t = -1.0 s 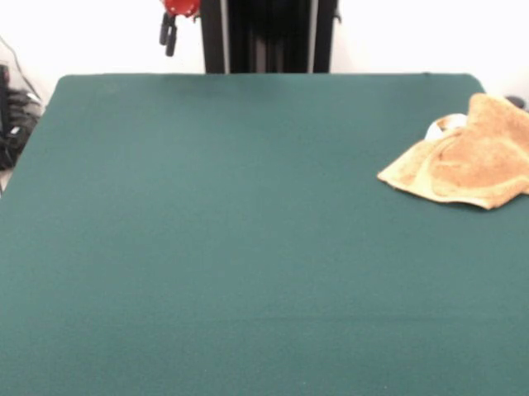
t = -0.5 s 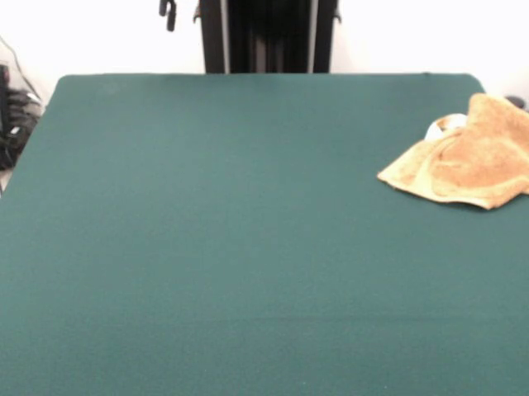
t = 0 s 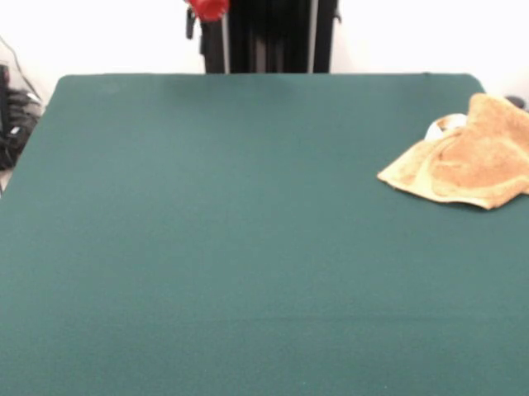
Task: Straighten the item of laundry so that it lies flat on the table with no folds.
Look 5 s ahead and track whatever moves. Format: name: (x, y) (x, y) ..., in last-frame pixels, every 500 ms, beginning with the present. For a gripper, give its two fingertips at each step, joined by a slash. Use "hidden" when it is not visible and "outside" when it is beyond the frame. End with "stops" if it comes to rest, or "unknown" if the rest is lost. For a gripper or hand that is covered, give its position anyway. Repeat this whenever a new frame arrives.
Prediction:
red and black robot gripper: (189, 37)/(203, 54) (214, 68)/(230, 87) (228, 86)/(245, 106) (232, 84)/(244, 106) (238, 83)/(249, 108) (244, 80)/(253, 104) (250, 82)/(260, 106) (275, 105)/(288, 129) (303, 118)/(317, 144) (322, 125)/(335, 150) (333, 130)/(345, 154)

